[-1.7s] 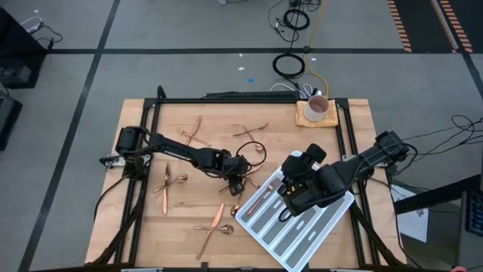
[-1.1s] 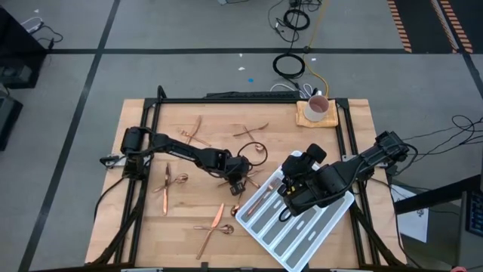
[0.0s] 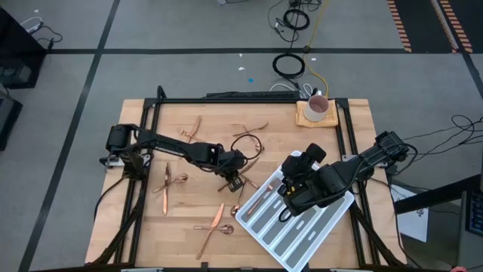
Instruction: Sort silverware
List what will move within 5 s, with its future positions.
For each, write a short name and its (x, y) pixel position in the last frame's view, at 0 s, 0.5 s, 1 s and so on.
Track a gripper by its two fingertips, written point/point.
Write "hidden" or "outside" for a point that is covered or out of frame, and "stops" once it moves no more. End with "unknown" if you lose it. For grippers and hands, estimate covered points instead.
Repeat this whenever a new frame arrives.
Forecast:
copper knife: (239, 175) (241, 172) (242, 169) (243, 168) (244, 168) (245, 169) (246, 168) (248, 170) (247, 178) stops
robot's left gripper: (237, 174)/(237, 174) (238, 169)/(238, 169) (239, 170)/(239, 170) (242, 169)/(242, 169) (242, 169)/(242, 169) (245, 169)/(245, 169) (246, 167)/(246, 167) (247, 165)/(247, 165) (245, 164)/(246, 165) (245, 160)/(246, 162) (244, 159)/(245, 161)
robot's right gripper: (284, 168)/(292, 157) (284, 168)/(292, 157) (292, 161)/(302, 155) (279, 158)/(288, 158) (266, 155)/(274, 152) (260, 153)/(268, 149) (253, 157)/(259, 154) (255, 154)/(255, 154) (259, 164)/(262, 162) (262, 156)/(271, 154) (255, 158)/(264, 157)

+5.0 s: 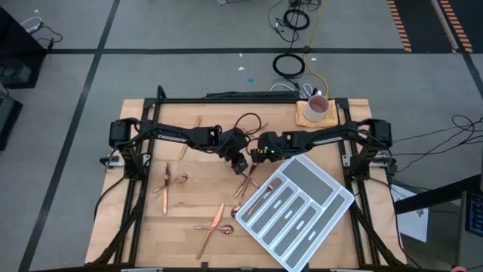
copper knife: (246, 178) (245, 179) (245, 179) (247, 179) (249, 180) (248, 175) (240, 150) (251, 162) (262, 183) (274, 205) (276, 215)
robot's left gripper: (244, 159)/(245, 161) (243, 159)/(244, 161) (243, 158)/(244, 160) (241, 157)/(242, 160) (233, 152)/(235, 154) (218, 139)/(219, 141) stops
robot's right gripper: (255, 158)/(264, 157) (249, 159)/(258, 158) (248, 159)/(256, 158) (247, 160)/(250, 160) (246, 160)/(246, 160) (241, 152)/(241, 152) (245, 131)/(245, 131) (260, 144)/(260, 144) (288, 182)/(288, 182) (288, 201)/(288, 201) (288, 196)/(288, 196)

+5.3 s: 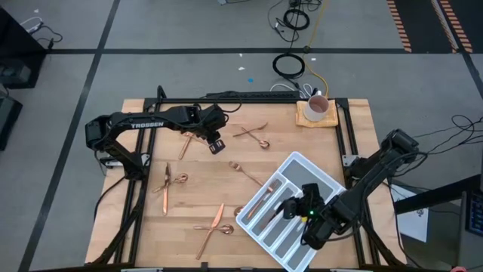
robot's left gripper: (218, 135)/(219, 137) (219, 134)/(220, 136) (219, 134)/(220, 136) (226, 134)/(227, 136) (190, 108)/(191, 110) (182, 124)/(182, 126) (175, 148)/(175, 150) stops
robot's right gripper: (284, 201)/(284, 201) (283, 203)/(283, 203) (284, 200)/(291, 198) (264, 171)/(271, 165) (237, 163)/(242, 157) (224, 189)/(226, 182) (229, 202)/(226, 193) (218, 209)/(214, 201) (221, 218)/(215, 211) stops

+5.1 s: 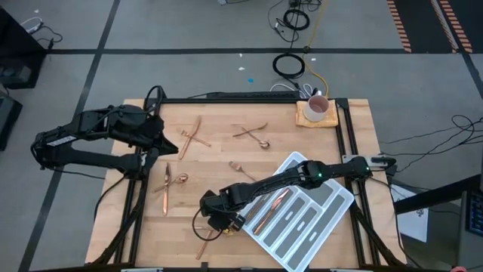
copper knife: (211, 230) (209, 215) (208, 211) hidden hidden hidden (263, 199) (286, 203) (294, 201) (289, 202) (278, 206)
robot's left gripper: (178, 149)/(178, 151) (179, 147)/(179, 149) (179, 145)/(179, 148) (179, 144)/(179, 146) (179, 141)/(180, 144) (179, 138)/(180, 141) (179, 137)/(180, 140) (180, 136)/(181, 139) (181, 136)/(182, 139) (181, 133)/(181, 135) (180, 128)/(181, 130)
robot's right gripper: (221, 217)/(216, 212) (221, 204)/(221, 204) (218, 201)/(217, 201) (220, 195)/(220, 195) (226, 193)/(226, 193) (230, 193)/(230, 193) (257, 197)/(257, 197) (281, 206)/(281, 206) (303, 187)/(303, 187) (289, 195)/(289, 195) (282, 198)/(282, 198)

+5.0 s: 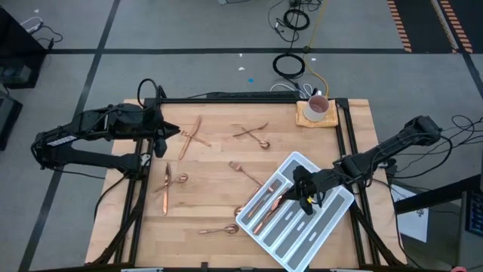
copper knife: (272, 211) (271, 211) (263, 218) stops
copper knife: (278, 206) (272, 212) (272, 217) (269, 217) stops
copper fork: (263, 199) (263, 199) (254, 208) stops
robot's left gripper: (180, 128)/(181, 130) (184, 129)/(185, 132) (189, 128)/(190, 131) stops
robot's right gripper: (282, 198)/(282, 198) (283, 198)/(283, 198) (282, 204)/(282, 203) (279, 199)/(281, 194) (277, 204)/(279, 197) (266, 206)/(268, 199) (269, 195)/(273, 187) (283, 177)/(283, 176) (282, 182)/(282, 182) stops

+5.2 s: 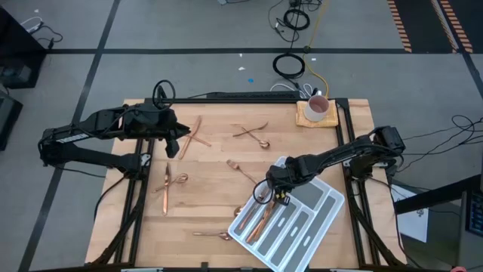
robot's left gripper: (190, 128)/(191, 131) (190, 128)/(191, 131) (190, 128)/(191, 131) (190, 128)/(191, 131) (190, 128)/(191, 131) (202, 130)/(203, 133) (228, 148)/(228, 151) (222, 129)/(223, 131) (214, 122)/(215, 125) (210, 120)/(211, 123) (210, 120)/(211, 122)
robot's right gripper: (281, 186)/(281, 186) (285, 185)/(285, 185) (279, 190)/(279, 190) (280, 187)/(280, 187) (274, 198)/(274, 198) (278, 172)/(279, 170) (281, 171)/(284, 164) (268, 131)/(273, 125) (260, 120)/(262, 113) (265, 127)/(264, 120) (266, 127)/(265, 123)

